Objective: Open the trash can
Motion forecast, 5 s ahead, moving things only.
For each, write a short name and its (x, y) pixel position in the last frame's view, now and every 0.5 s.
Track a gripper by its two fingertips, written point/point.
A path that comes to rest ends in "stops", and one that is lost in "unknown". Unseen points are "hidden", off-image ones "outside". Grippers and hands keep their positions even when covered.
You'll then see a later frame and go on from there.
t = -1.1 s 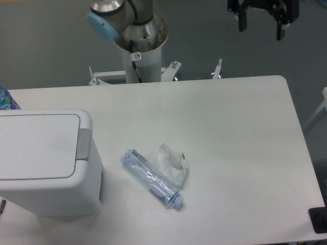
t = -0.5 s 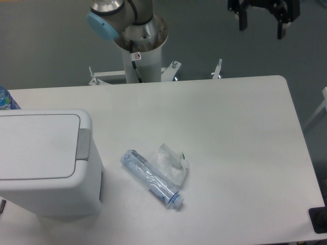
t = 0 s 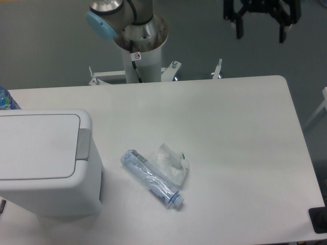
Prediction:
white trash can lid: (37, 146) (37, 146) (37, 146) (37, 146) (37, 146) (37, 146) (37, 146) (37, 146) (37, 146) (32, 143) (31, 141)
gripper: (286, 37)/(246, 34) (252, 63)/(211, 62) (199, 105)/(157, 106) (167, 127)/(125, 128) (147, 136)/(106, 138) (133, 142)/(92, 143) (128, 144)/(88, 144) stops

